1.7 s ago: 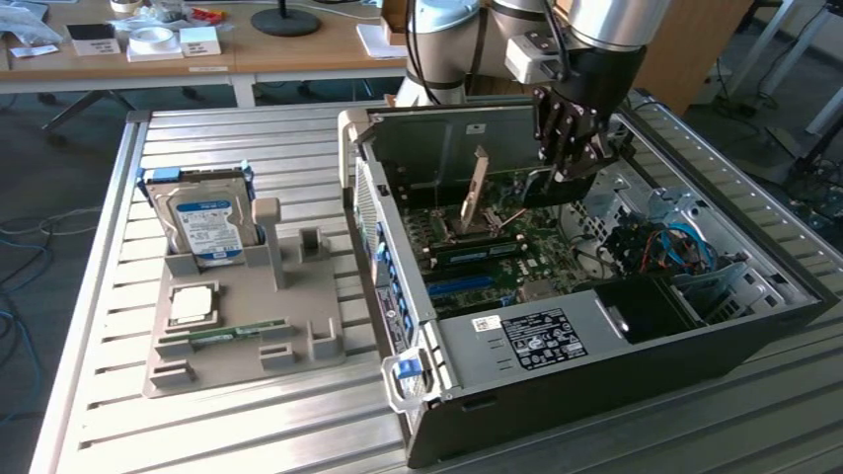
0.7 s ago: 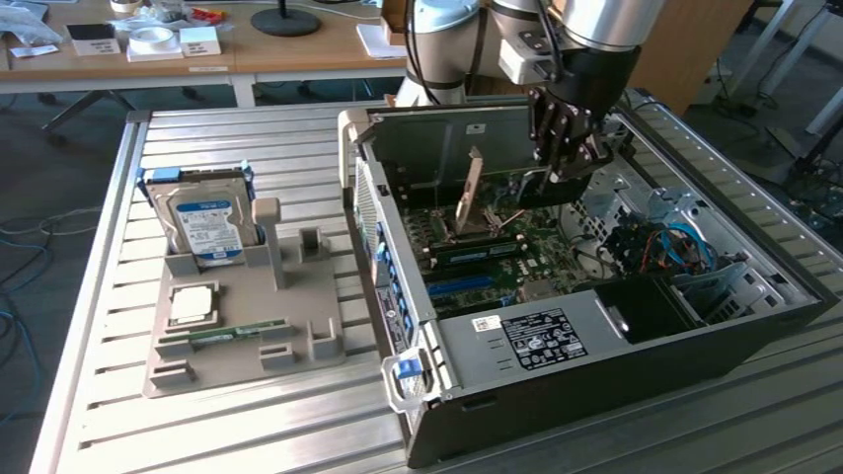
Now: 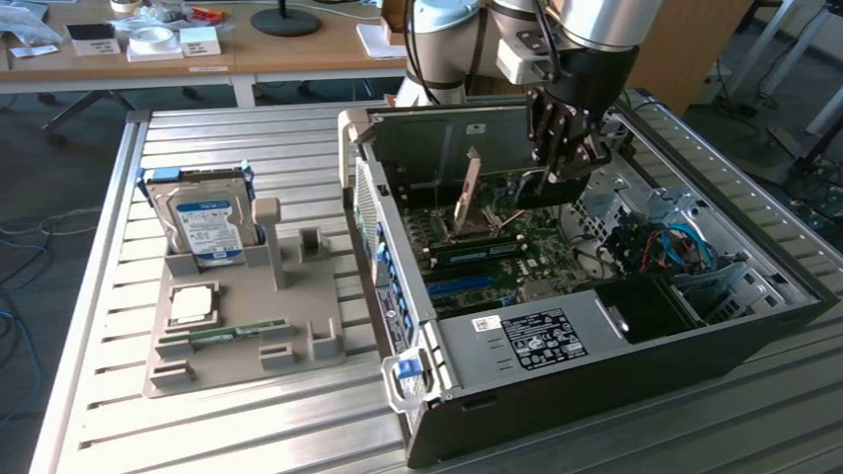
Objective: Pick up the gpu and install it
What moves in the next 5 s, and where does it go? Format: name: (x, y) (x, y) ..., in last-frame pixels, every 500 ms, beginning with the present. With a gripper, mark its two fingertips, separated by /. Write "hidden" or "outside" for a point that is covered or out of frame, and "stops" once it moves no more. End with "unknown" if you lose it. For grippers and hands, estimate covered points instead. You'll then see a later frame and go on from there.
graphics card with metal bracket: (518, 188) (517, 190) (516, 191) (516, 192) (515, 194) (513, 197) (512, 200) stops
gripper: (538, 182)/(545, 192) (538, 183)/(544, 192) (536, 185)/(543, 195) (536, 186)/(543, 195) (535, 186)/(542, 196) (533, 191)/(539, 201) stops

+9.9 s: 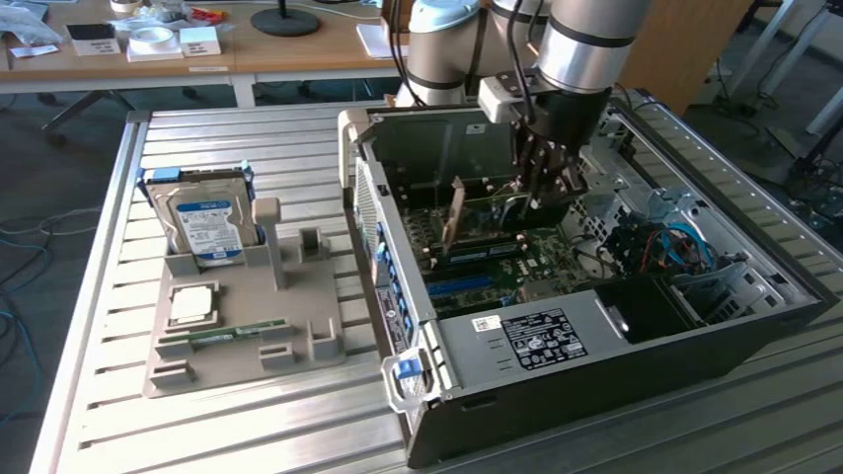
graphics card with metal bracket: (503, 215) (501, 215) (500, 215) (499, 215) (499, 215) (499, 217) (498, 219) (497, 222) (497, 224) (498, 228) (498, 231)

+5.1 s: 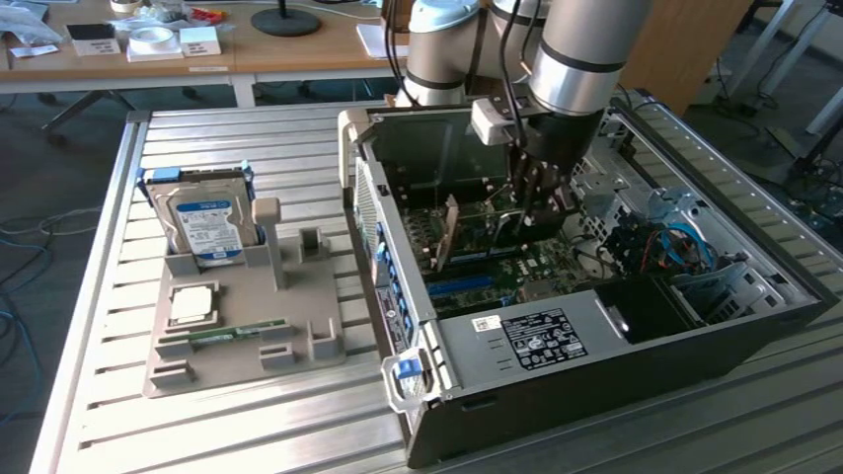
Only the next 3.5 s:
graphics card with metal bracket: (498, 232) (497, 234) (497, 235) (494, 238) (491, 240) (488, 243) stops
gripper: (517, 222)/(523, 232) (516, 223)/(522, 233) (516, 226)/(521, 236) (513, 229)/(519, 239) (510, 231)/(515, 241) (506, 232)/(512, 242) stops

